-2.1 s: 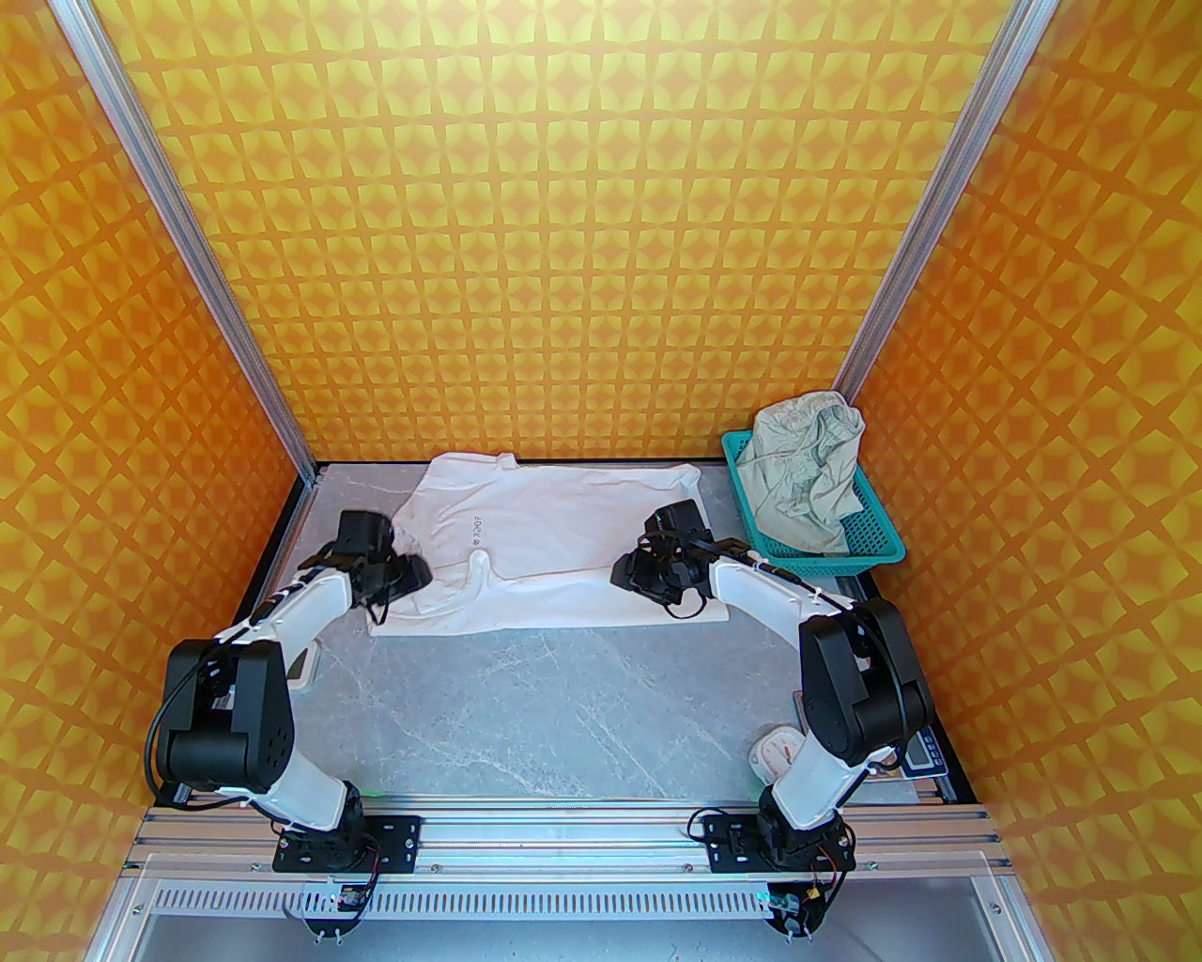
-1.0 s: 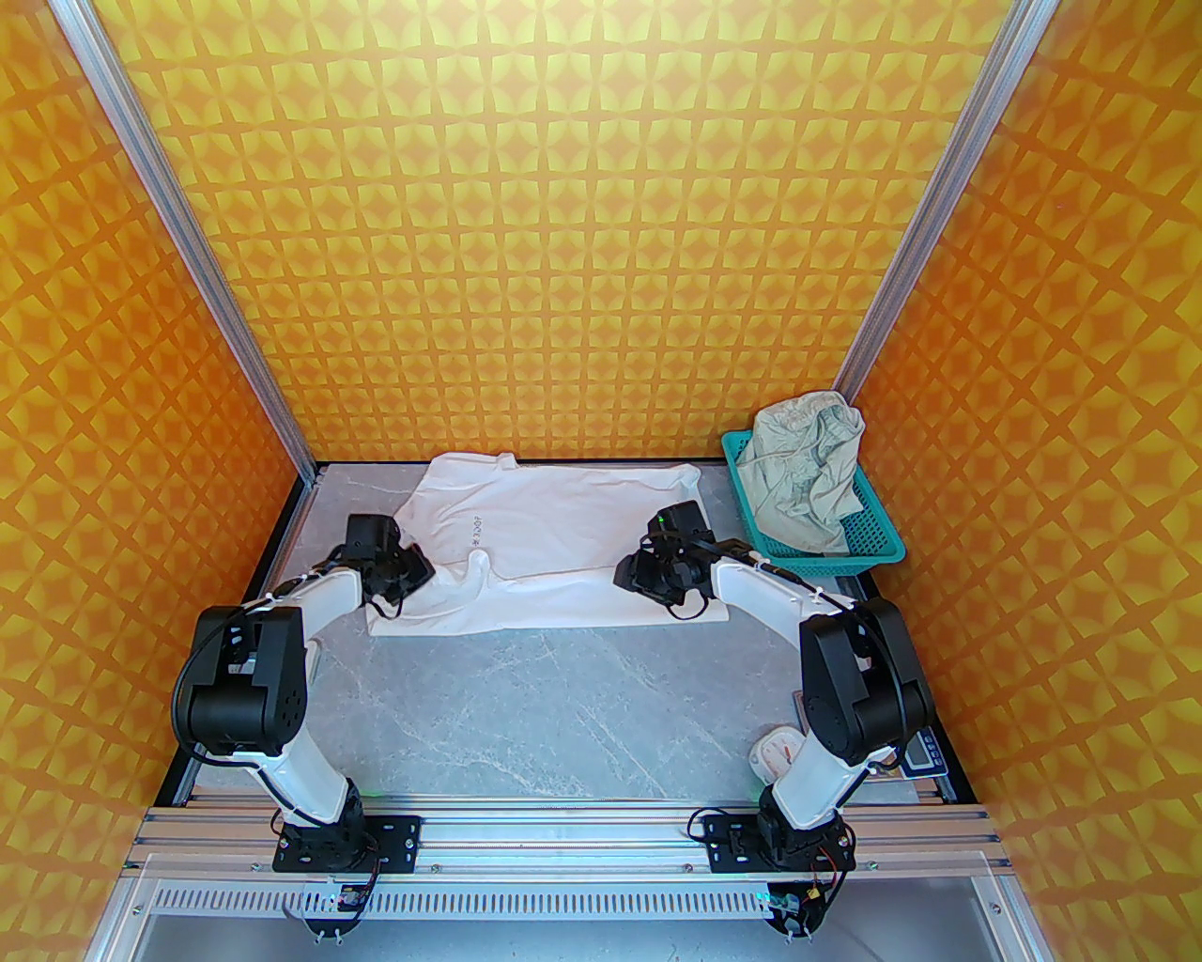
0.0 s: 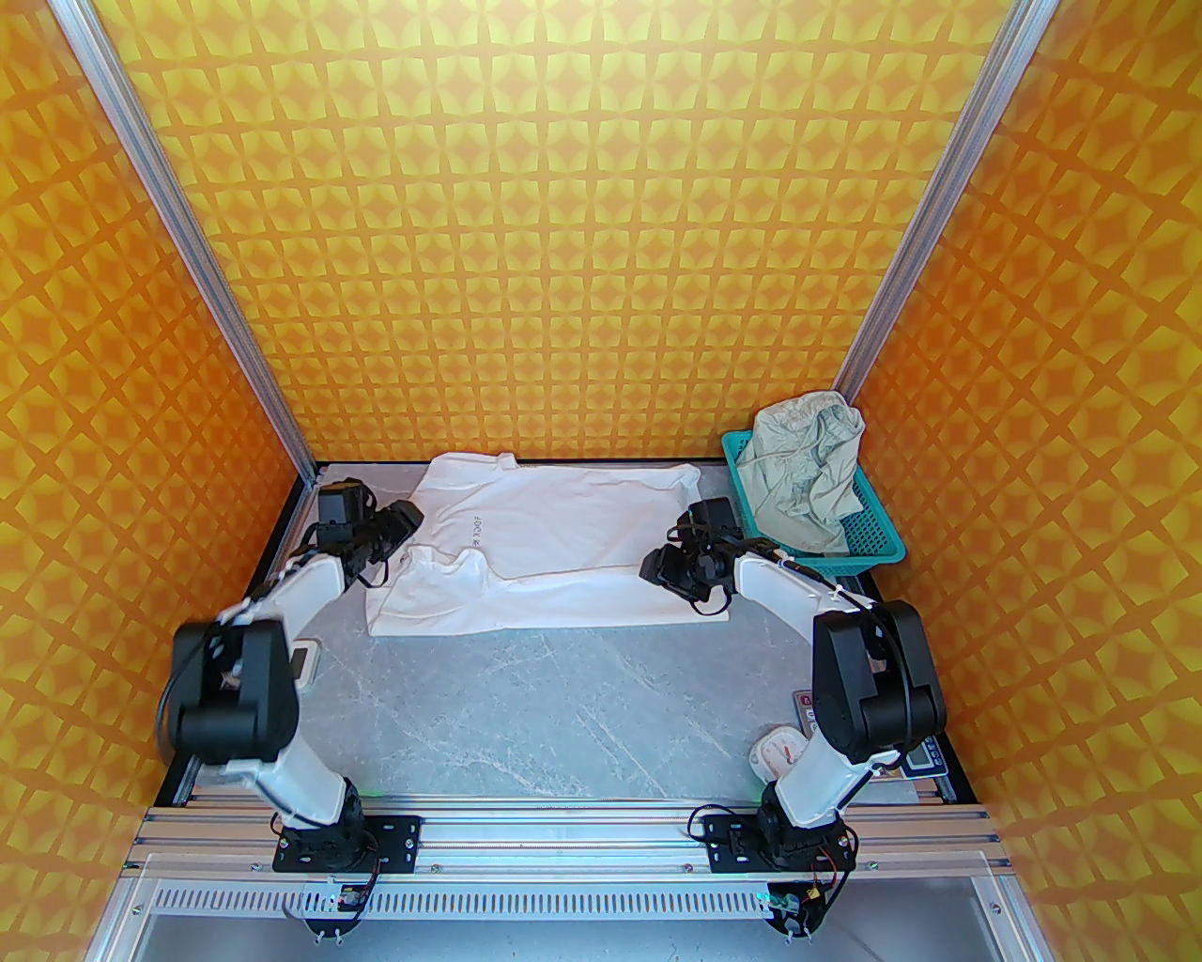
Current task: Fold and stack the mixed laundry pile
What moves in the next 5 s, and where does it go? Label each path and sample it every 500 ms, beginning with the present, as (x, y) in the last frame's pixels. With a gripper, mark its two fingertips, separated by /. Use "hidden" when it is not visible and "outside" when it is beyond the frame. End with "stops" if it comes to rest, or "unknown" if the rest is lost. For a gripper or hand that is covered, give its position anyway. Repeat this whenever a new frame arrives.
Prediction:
left gripper: (423, 520)/(415, 509) (445, 592)/(436, 579) (464, 569)/(458, 560) (471, 545)/(468, 539) (490, 513)/(485, 502) (439, 593)/(432, 581) (415, 618)/(405, 604) (398, 626)/(389, 614) (393, 613)/(389, 609) (393, 603)/(387, 596) (404, 613)/(396, 601)
right gripper: (640, 575)/(644, 569) (640, 575)/(644, 569) (639, 577)/(642, 569) (639, 577)/(642, 569) (616, 579)/(620, 567) (628, 600)/(631, 584) (675, 614)/(683, 597) (695, 611)/(702, 599) (699, 601)/(702, 597) (710, 603)/(716, 594) (704, 603)/(711, 592)

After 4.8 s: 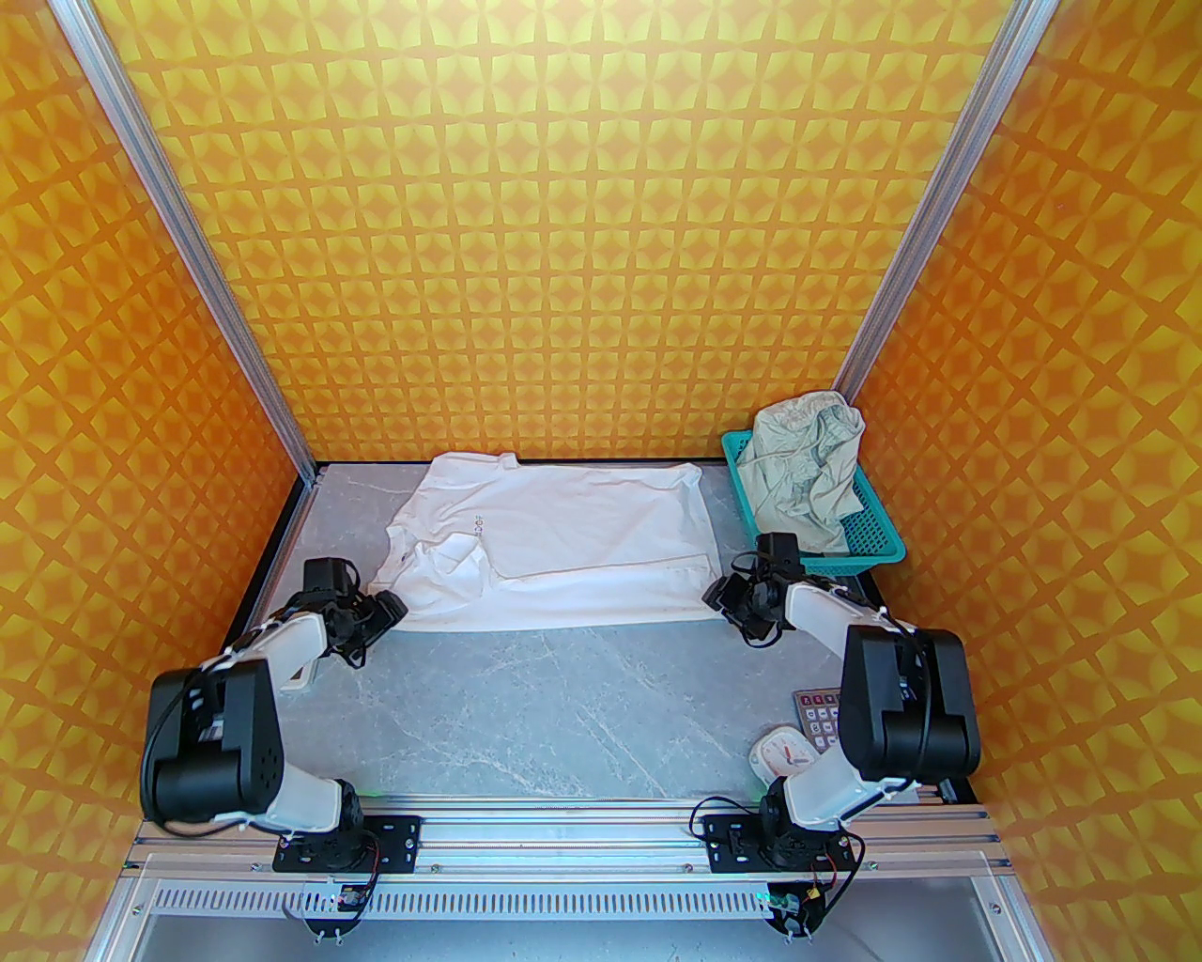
white t-shirt: (548, 545) (548, 545) (553, 561) (551, 603) (549, 615) stops
left gripper: (406, 613)/(394, 597) (403, 613)/(397, 607) (397, 635)/(394, 631) (386, 678)/(382, 674) (391, 671)/(387, 666) (402, 650)/(397, 644) (409, 636)/(403, 629) (406, 643)/(402, 637) (404, 650)/(400, 644) (426, 634)/(421, 628) (448, 619)/(442, 612)
right gripper: (702, 599)/(712, 586) (706, 609)/(710, 602) (714, 627)/(717, 622) (725, 682)/(728, 677) (647, 677)/(648, 669) (547, 654)/(544, 644) (474, 636)/(469, 625) (480, 633)/(475, 623) (486, 629)/(481, 620) (551, 626)/(549, 618) (616, 623)/(617, 615)

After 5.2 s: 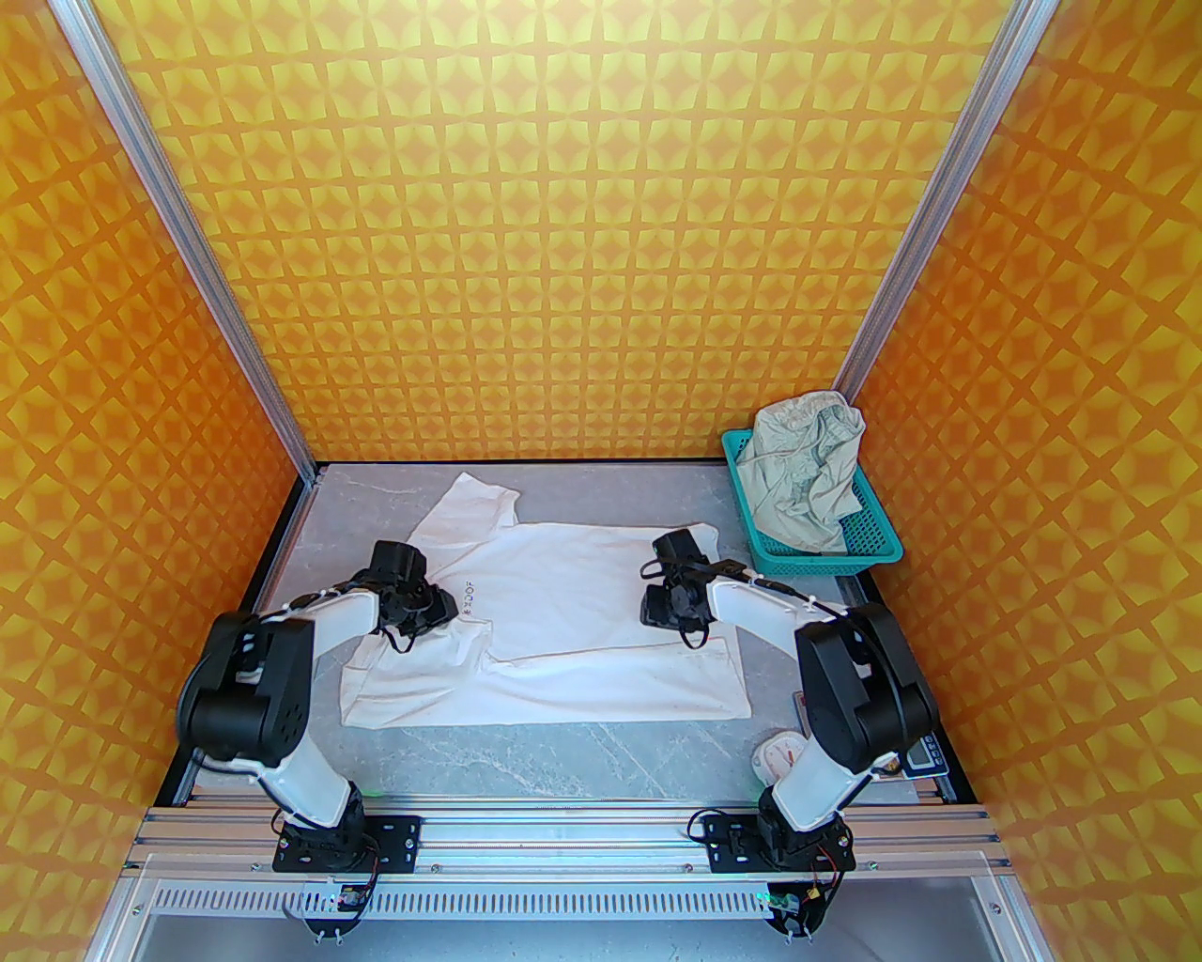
white t-shirt: (547, 618) (548, 644) (548, 654) (548, 654) (537, 643) stops
left gripper: (456, 613)/(451, 605) (447, 641)/(443, 635) (450, 584)/(444, 576) (443, 552)/(439, 547) (426, 552)/(423, 549) (425, 519)/(416, 509) (429, 522)/(424, 508) (435, 526)/(432, 509) (428, 525)/(429, 506) (427, 526)/(429, 509) (423, 524)/(423, 515)
right gripper: (642, 622)/(644, 614) (660, 658)/(662, 651) (678, 607)/(680, 599) (677, 557)/(679, 550) (676, 543)/(678, 537) (681, 526)/(685, 514) (679, 529)/(684, 516) (678, 530)/(684, 517) stops

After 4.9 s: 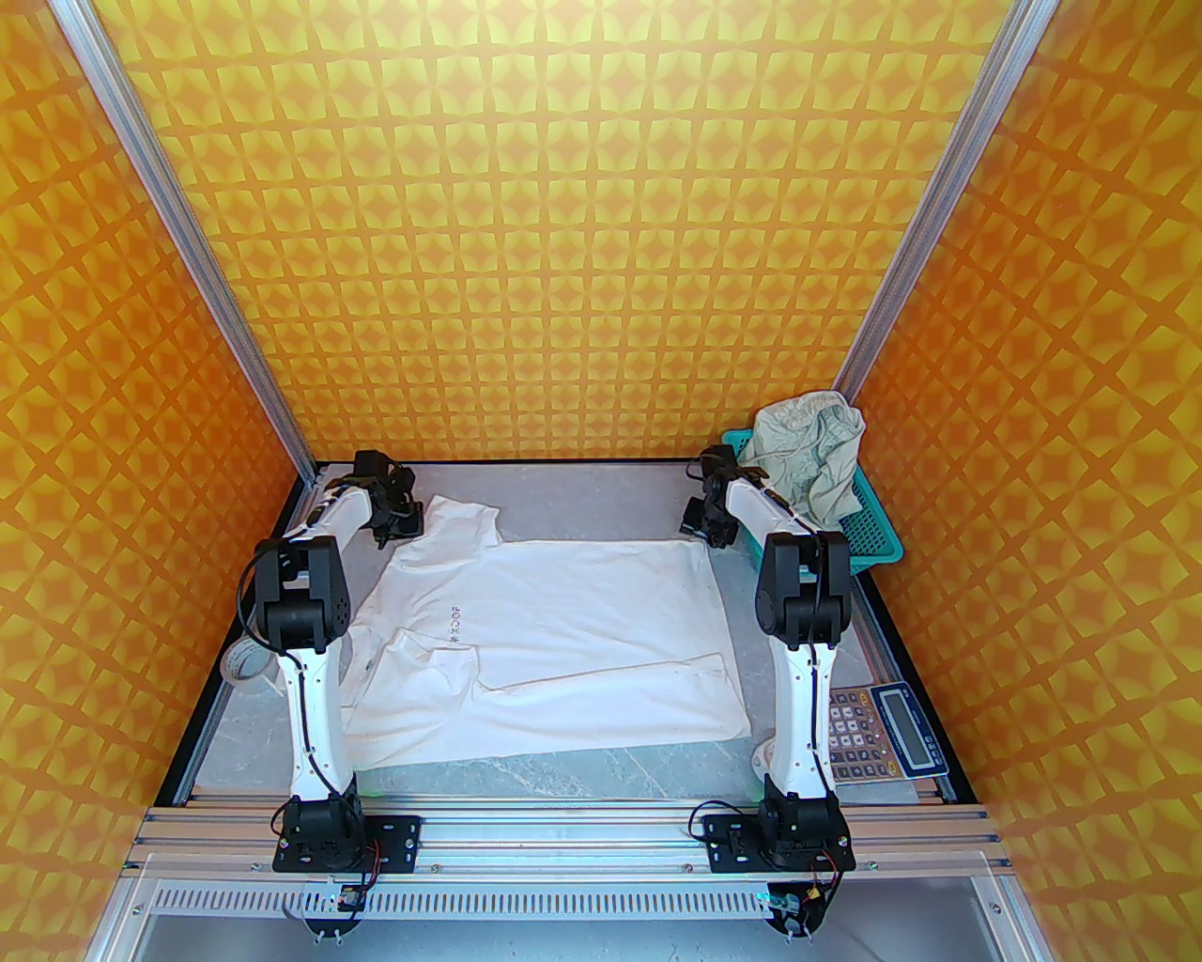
white t-shirt: (537, 643) (537, 643) (537, 643) (537, 644) (537, 646) (537, 652) (536, 660) stops
left gripper: (423, 524)/(423, 515) (424, 524)/(424, 517) (419, 517)/(419, 511) (411, 534)/(409, 528) (405, 530)/(403, 525) (396, 553)/(394, 547) (386, 585)/(384, 578) (376, 617)/(374, 608) (385, 595)/(380, 582) (435, 576)/(429, 563) (486, 585)/(482, 573)
right gripper: (680, 532)/(684, 526) (684, 532)/(686, 526) (684, 528)/(686, 522) (689, 532)/(691, 526) (696, 535)/(697, 529) (700, 551)/(702, 546) (705, 573)/(708, 568) (709, 595)/(713, 589) (700, 599)/(706, 588) (685, 600)/(693, 586) (675, 601)/(682, 589)

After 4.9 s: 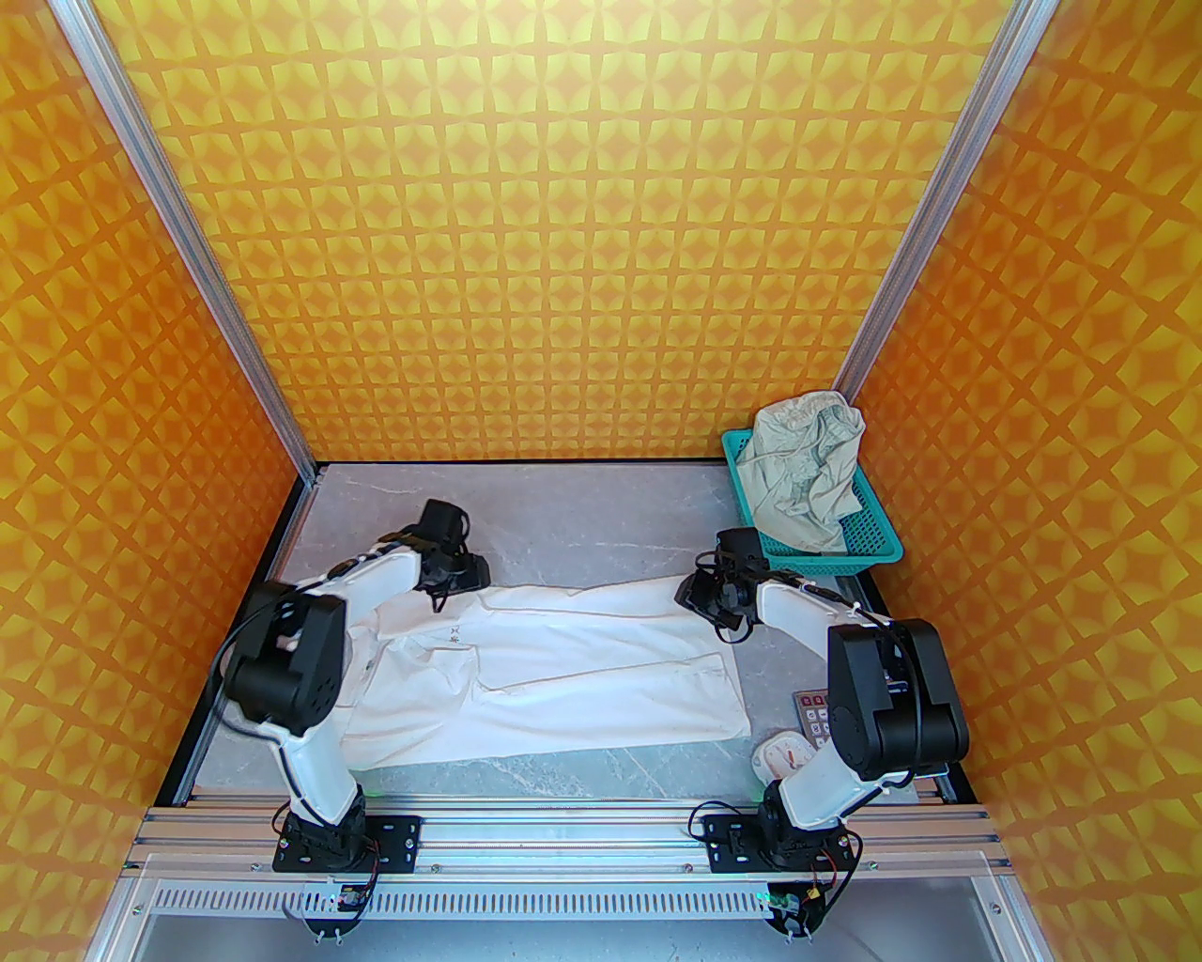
left gripper: (488, 582)/(483, 569) (479, 596)/(477, 588) (486, 630)/(482, 624) (446, 619)/(441, 613) (400, 596)/(394, 589) (388, 598)/(383, 592) (385, 597)/(381, 592) (400, 602)/(395, 596) (414, 607)/(409, 600) stops
right gripper: (676, 601)/(684, 588) (672, 601)/(678, 592) (671, 599)/(675, 591) (587, 603)/(586, 593) (485, 616)/(480, 603) (457, 628)/(451, 616) (484, 626)/(480, 615) (558, 619)/(558, 607) (633, 611)/(635, 598) (684, 607)/(692, 593) (696, 608)/(702, 598)

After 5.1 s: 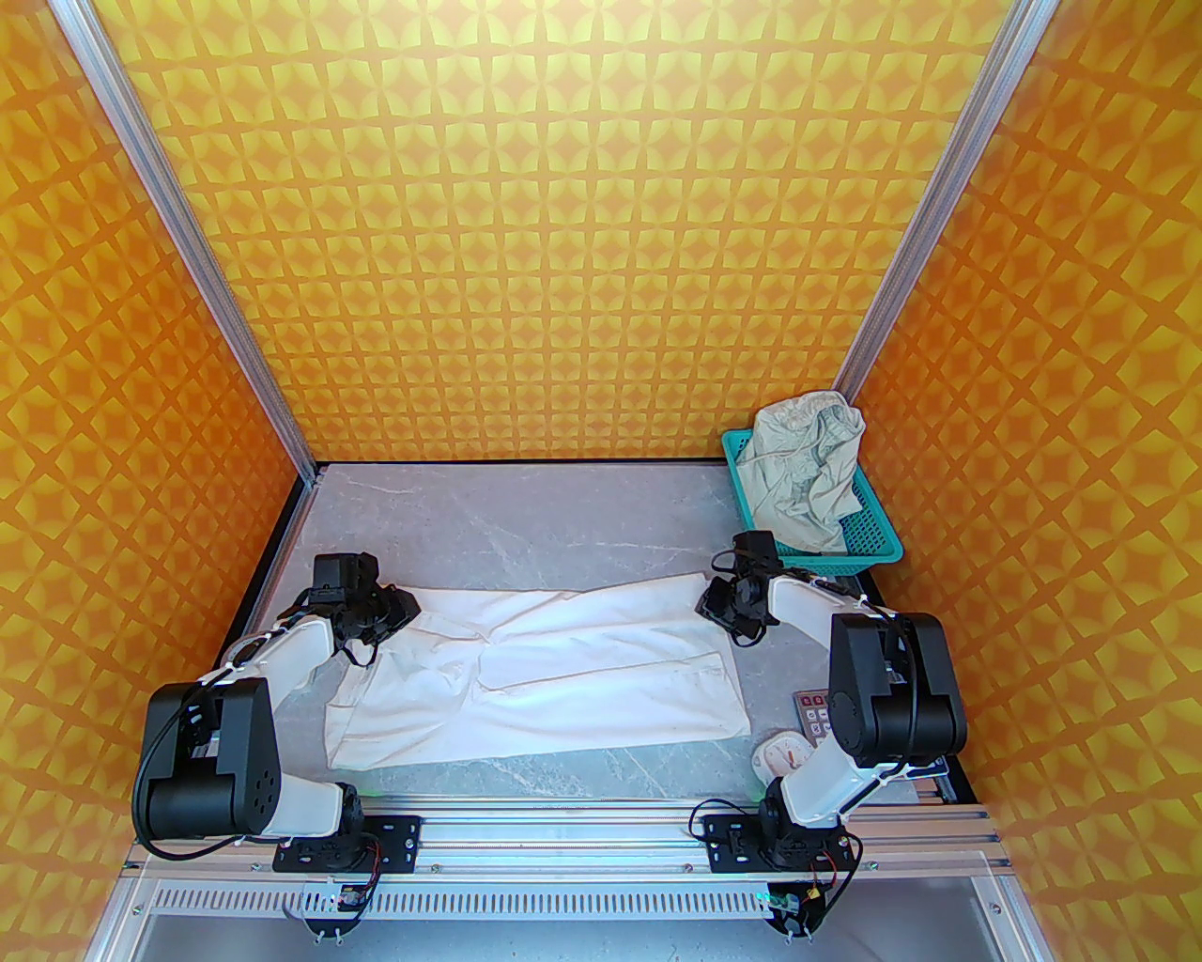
white t-shirt: (535, 671) (535, 671) (536, 673) (539, 673) (545, 675) (544, 673) (544, 664) (543, 656) (543, 656) (537, 599) (547, 603)
left gripper: (419, 611)/(415, 605) (421, 613)/(415, 607) (421, 615)/(417, 609) (422, 617)/(417, 611) (423, 616)/(419, 610) (432, 599)/(426, 590) (423, 587)/(417, 578) (413, 575)/(408, 567) (424, 631)/(421, 626) (451, 526)/(447, 520) (486, 485)/(483, 481)
right gripper: (697, 609)/(702, 599) (702, 597)/(706, 594) (709, 622)/(713, 616) (713, 630)/(716, 624) (710, 625)/(714, 618) (687, 597)/(693, 586) (695, 587)/(699, 577) (702, 577)/(706, 567) (682, 605)/(686, 599) (678, 613)/(682, 607) (633, 691)/(635, 684)

